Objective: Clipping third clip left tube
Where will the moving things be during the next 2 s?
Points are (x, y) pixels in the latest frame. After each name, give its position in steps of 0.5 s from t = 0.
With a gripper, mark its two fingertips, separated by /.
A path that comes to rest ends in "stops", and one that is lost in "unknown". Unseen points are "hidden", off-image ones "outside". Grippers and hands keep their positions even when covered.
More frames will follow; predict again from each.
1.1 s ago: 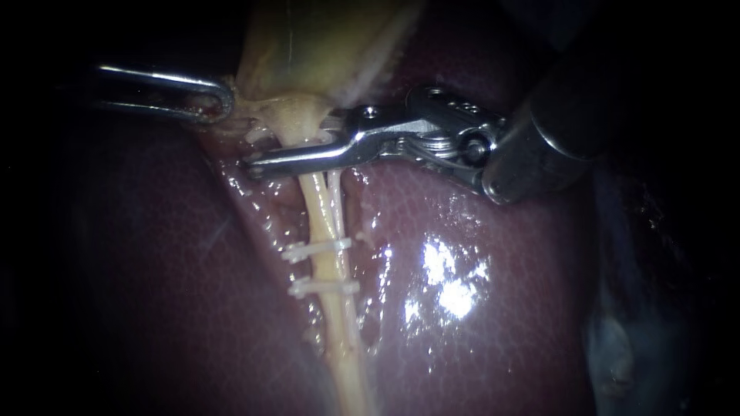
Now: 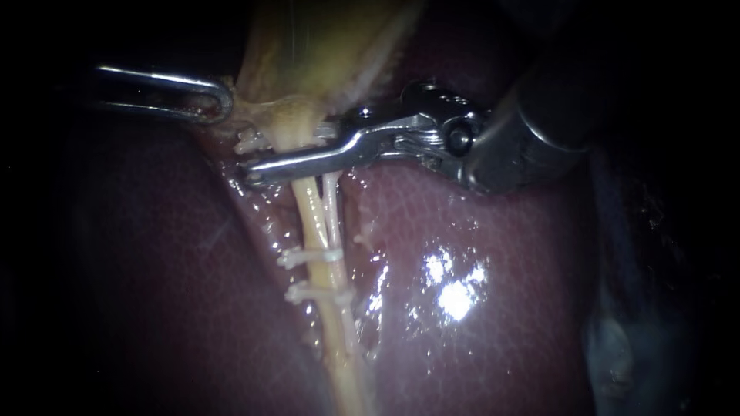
white surgical clip: (286, 139) (280, 149) (294, 168) (290, 168) (279, 161)
right gripper: (244, 177)/(240, 166) (235, 186)/(230, 175) (256, 211)/(251, 200) (250, 208)/(245, 196) (230, 184)/(229, 169)

